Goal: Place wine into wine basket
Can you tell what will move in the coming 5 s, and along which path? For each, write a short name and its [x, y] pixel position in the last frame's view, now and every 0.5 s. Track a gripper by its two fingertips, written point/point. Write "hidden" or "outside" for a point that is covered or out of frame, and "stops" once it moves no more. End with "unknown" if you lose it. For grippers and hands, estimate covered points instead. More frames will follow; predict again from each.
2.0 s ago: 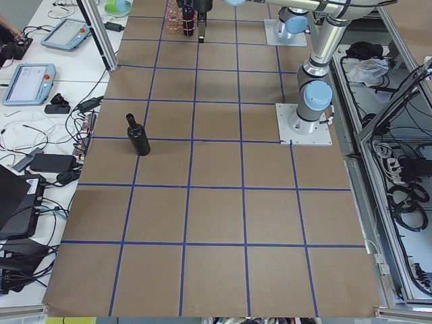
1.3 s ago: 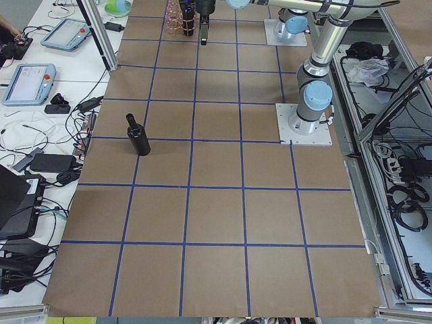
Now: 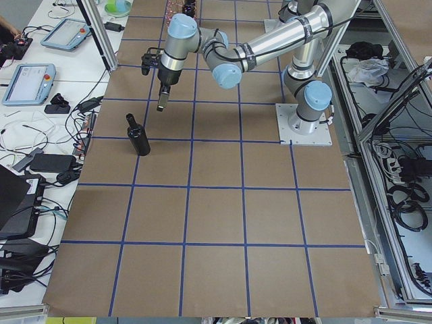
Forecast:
dark wine bottle: [138, 136] [138, 136] [138, 136] [138, 136] [138, 136] [138, 136] [141, 133] [159, 111] [175, 88] [189, 63] [195, 54]
robot's left gripper: [159, 110]/[161, 96] [144, 120]/[146, 105] [135, 122]/[139, 106] [132, 129]/[135, 114] [128, 128]/[131, 113] [128, 125]/[130, 115] [129, 123]/[131, 117] [142, 104]/[144, 98] [167, 66]/[169, 61] [183, 34]/[184, 29] [191, 36]/[193, 32]

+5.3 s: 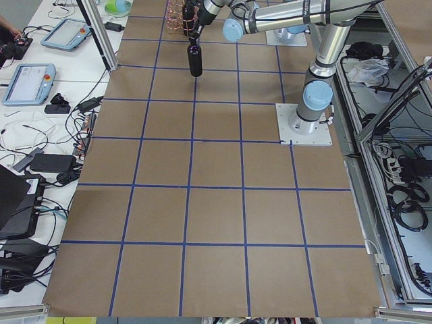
robot's left gripper: [190, 40]/[192, 36] [190, 43]/[192, 39] [191, 45]/[192, 40] [192, 45]/[193, 41] [193, 46]/[194, 42] [193, 47]/[194, 43] [193, 47]/[194, 43] [194, 51]/[196, 40] [197, 42]/[198, 31] [196, 37]/[197, 23] [203, 44]/[204, 29]
robot's right gripper: outside outside outside outside outside outside outside outside outside outside [202, 1]/outside

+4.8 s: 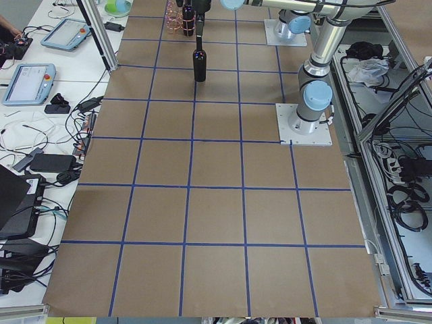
dark wine bottle: [200, 63] [200, 63] [200, 63] [200, 63] [200, 63] [200, 63] [200, 63] [200, 62] [200, 60] [200, 59] [199, 41]
robot's left gripper: [199, 41]/[200, 27] [208, 46]/[209, 31] [214, 51]/[215, 37] [216, 49]/[216, 36] [215, 56]/[216, 43] [215, 54]/[216, 40] [217, 55]/[217, 40] [216, 56]/[216, 41] [208, 56]/[209, 42] stops
robot's right gripper: outside [201, 12]/[202, 1] [202, 27]/[202, 15] [201, 41]/[201, 30] [200, 47]/[201, 36] [201, 48]/[201, 40] [201, 49]/[201, 41] [200, 49]/[200, 42] [201, 48]/[201, 44] [202, 46]/[202, 42] [202, 25]/[201, 21]

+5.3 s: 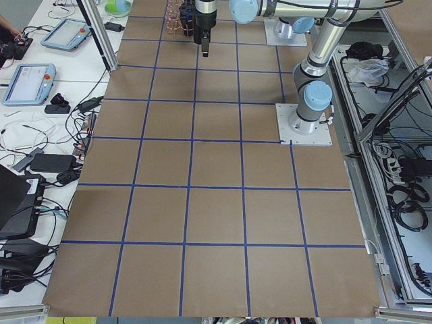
dark wine bottle: [198, 27] [192, 19] [185, 11] hidden hidden hidden hidden hidden hidden hidden hidden
robot's right gripper: [201, 4]/[200, 0] outside outside outside outside outside outside outside outside outside outside

